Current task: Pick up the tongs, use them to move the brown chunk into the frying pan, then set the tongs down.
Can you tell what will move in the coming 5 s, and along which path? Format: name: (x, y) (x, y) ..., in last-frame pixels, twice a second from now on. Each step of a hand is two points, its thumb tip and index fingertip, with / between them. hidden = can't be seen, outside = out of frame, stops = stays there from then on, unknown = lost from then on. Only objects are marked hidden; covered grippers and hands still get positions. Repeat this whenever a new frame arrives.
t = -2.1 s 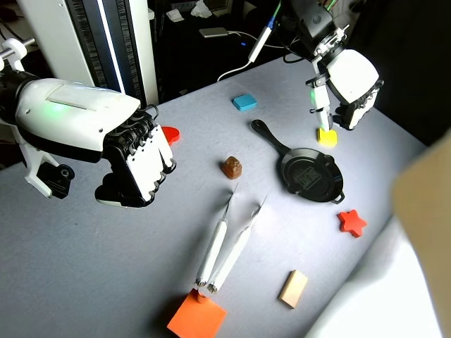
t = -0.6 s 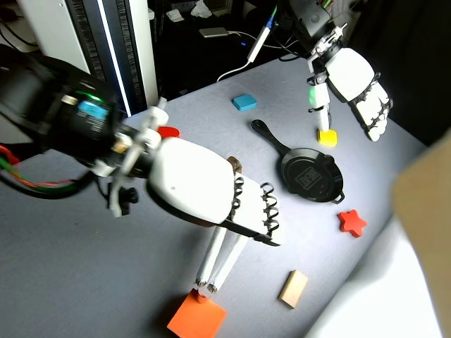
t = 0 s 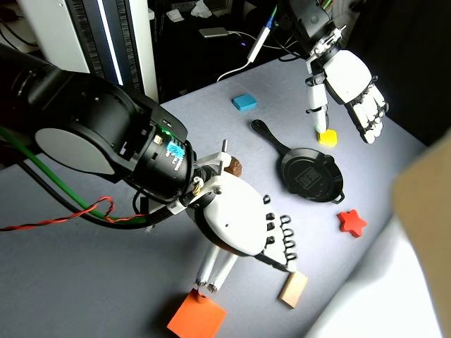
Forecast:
white-handled metal tongs: (226, 246) (226, 246) (226, 246) (230, 246) (231, 243) (229, 240) (228, 239) stops
left robot hand: (220, 215)/(283, 230) (216, 229)/(276, 242) (215, 227)/(272, 240) (217, 230)/(267, 244) (219, 231)/(262, 245) (217, 227)/(253, 241) (216, 226)/(252, 240) stops

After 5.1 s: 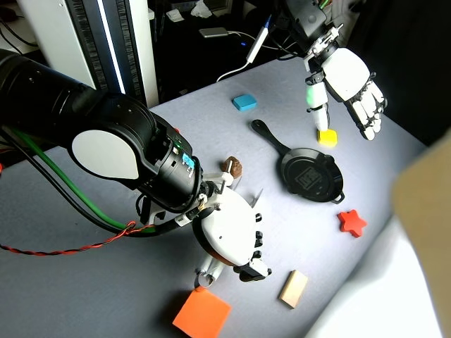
white-handled metal tongs: (226, 237) (226, 236) (225, 236) (224, 237) (224, 236) (225, 236) (225, 231) (226, 211) (228, 192) (235, 174) (241, 172)
left robot hand: (215, 225)/(250, 238) (214, 224)/(250, 237) (214, 223)/(249, 237) (213, 224)/(248, 237) (213, 223)/(249, 236) (213, 221)/(250, 235) (213, 217)/(251, 231) (215, 197)/(252, 213) (217, 178)/(254, 195) (225, 161)/(259, 175) (229, 160)/(263, 172)

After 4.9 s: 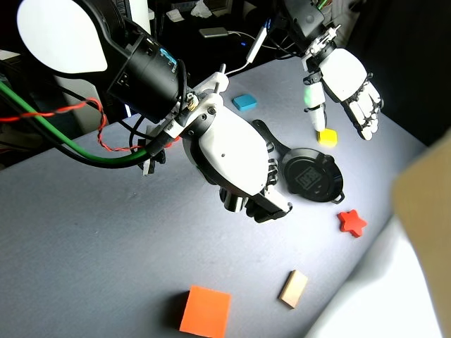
white-handled metal tongs: (241, 173) (239, 171) (232, 169) (224, 166) (217, 170) (212, 169) (208, 170) (207, 173) (205, 175) (209, 177) (211, 177)
left robot hand: (230, 160)/(264, 172) (227, 159)/(261, 171) (221, 157)/(256, 173) (213, 154)/(250, 176) (208, 157)/(243, 181) (202, 155)/(235, 180) (199, 157)/(232, 181) (197, 160)/(229, 184) (195, 161)/(225, 185) (199, 165)/(230, 188) (202, 165)/(231, 187)

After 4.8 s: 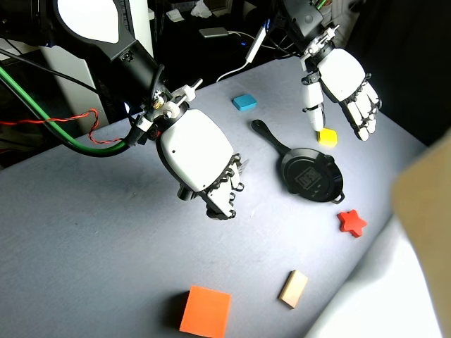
white-handled metal tongs: (211, 177) (209, 178) (210, 176) (216, 171) (229, 170) (273, 167) (304, 165) (304, 171) (302, 174) stops
brown chunk: (232, 168) (232, 168) (233, 167) (241, 164) (255, 163) hidden hidden hidden hidden hidden hidden
left robot hand: (202, 165)/(233, 187) (201, 166)/(229, 189) (203, 165)/(228, 187) (209, 160)/(235, 184) (221, 158)/(249, 184) (264, 156)/(293, 174) (295, 155)/(322, 168) (295, 161)/(321, 174) (292, 162)/(320, 176) stops

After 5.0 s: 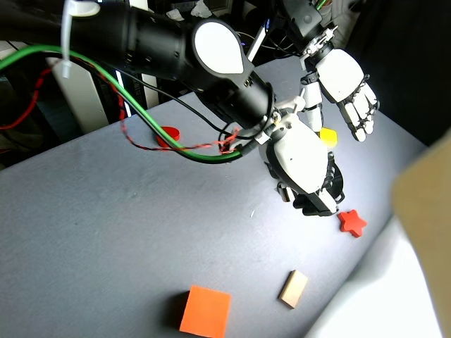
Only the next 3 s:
white-handled metal tongs: (300, 173) (268, 178) (239, 180) (227, 186) (226, 191) (227, 195) (228, 199)
left robot hand: (290, 161)/(322, 176) (257, 166)/(290, 185) (225, 170)/(259, 185) (211, 176)/(244, 191) (197, 173)/(230, 190) (182, 168)/(216, 188) (168, 163)/(202, 185)
right robot hand: (316, 132)/(360, 141) (316, 132)/(360, 141) (316, 131)/(360, 141) (316, 132)/(360, 141) (313, 130)/(351, 139) (311, 128)/(340, 137) (308, 126)/(329, 134)

